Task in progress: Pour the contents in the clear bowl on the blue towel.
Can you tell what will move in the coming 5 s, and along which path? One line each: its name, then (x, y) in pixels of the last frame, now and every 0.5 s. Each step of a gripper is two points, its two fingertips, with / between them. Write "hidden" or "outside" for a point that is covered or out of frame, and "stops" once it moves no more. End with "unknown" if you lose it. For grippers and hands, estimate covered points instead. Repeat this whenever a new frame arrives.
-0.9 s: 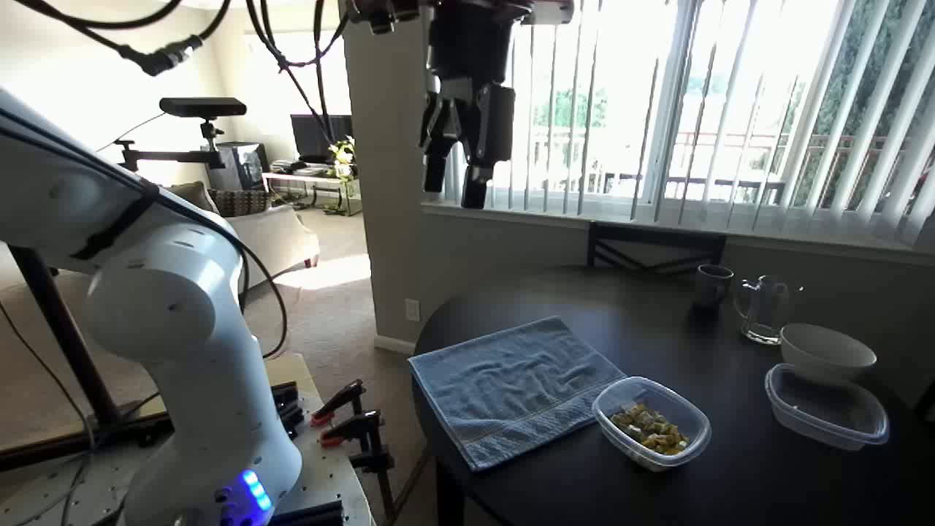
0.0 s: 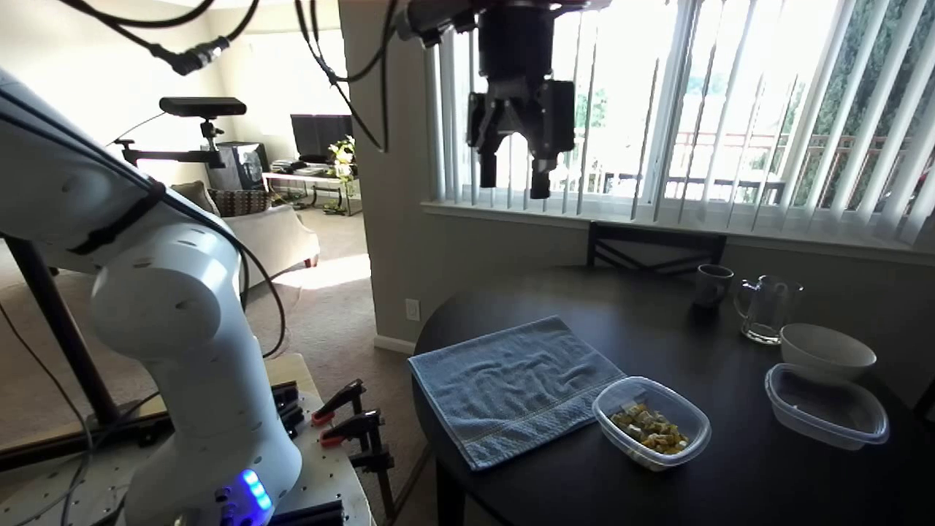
gripper: (536, 199)/(490, 189) (633, 245)/(584, 234) (647, 311)/(606, 293) (656, 315)/(615, 297) (647, 339)/(606, 320) (651, 393)/(610, 369) (623, 407)/(585, 381) (620, 410)/(584, 386) (611, 406)/(593, 394) (610, 402)/(605, 399) (629, 409)/(612, 398)

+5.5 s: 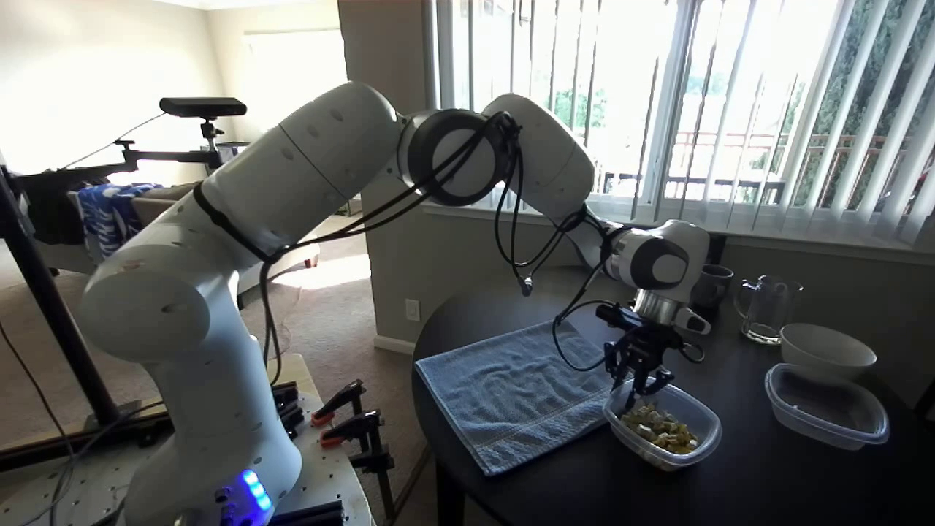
clear plastic bowl: (662, 424) (671, 427) (671, 425) (606, 394) (555, 368) (542, 357) (527, 347) (501, 339) (488, 335) (496, 337) (500, 338)
gold wrapped candies: (657, 430) (667, 434) (666, 433) (603, 402) (554, 378) (544, 371) (530, 365) (508, 371) (504, 383) (520, 396) (526, 399)
gripper: (629, 409)/(614, 399) (634, 406)/(632, 404) (637, 407)/(634, 406) (568, 371)/(565, 369) (522, 345)/(520, 344) (509, 332)/(507, 330) (506, 316)/(504, 314) (473, 303)/(472, 300) (474, 296)/(473, 293) (483, 300)/(482, 297) (485, 300)/(483, 298)

